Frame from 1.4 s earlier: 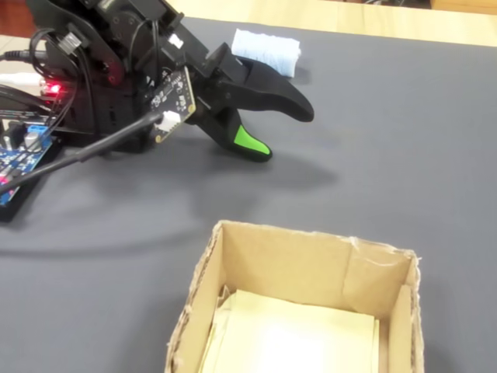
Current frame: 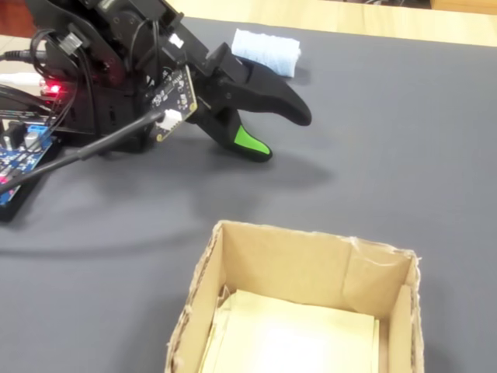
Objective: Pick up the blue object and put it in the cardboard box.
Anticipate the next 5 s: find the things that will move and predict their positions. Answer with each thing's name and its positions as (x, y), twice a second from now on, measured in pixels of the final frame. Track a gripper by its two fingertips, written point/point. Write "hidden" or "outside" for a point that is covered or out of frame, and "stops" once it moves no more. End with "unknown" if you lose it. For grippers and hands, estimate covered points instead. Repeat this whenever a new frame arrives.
light blue thread spool: (266, 54) (266, 54) (266, 54) (266, 54) (266, 54) (266, 54) (266, 54) (265, 55) (269, 58) (301, 49) (370, 51)
gripper: (303, 130)/(275, 150) (304, 115)/(276, 145) (295, 90)/(276, 125) (267, 62)/(252, 93) outside/(264, 24) outside/(288, 28) (291, 30)/(276, 58) (287, 31)/(276, 58) (288, 43)/(284, 58) (320, 25)/(313, 43) (396, 20)/(377, 41)

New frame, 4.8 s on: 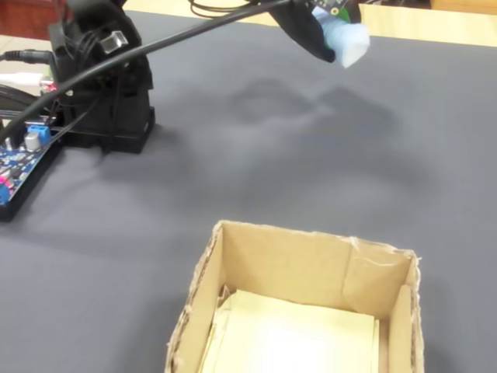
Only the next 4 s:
light blue thread spool: (340, 35) (415, 75) (369, 231) (339, 287) (321, 349) (317, 363) stops
gripper: (363, 13)/(350, 33) (440, 72)/(417, 86) (369, 268)/(369, 261) (324, 328)/(325, 313) (331, 316)/(319, 306) (383, 186)/(358, 210) (407, 69)/(379, 109) (353, 74)/(329, 105) (322, 103)/(295, 131)

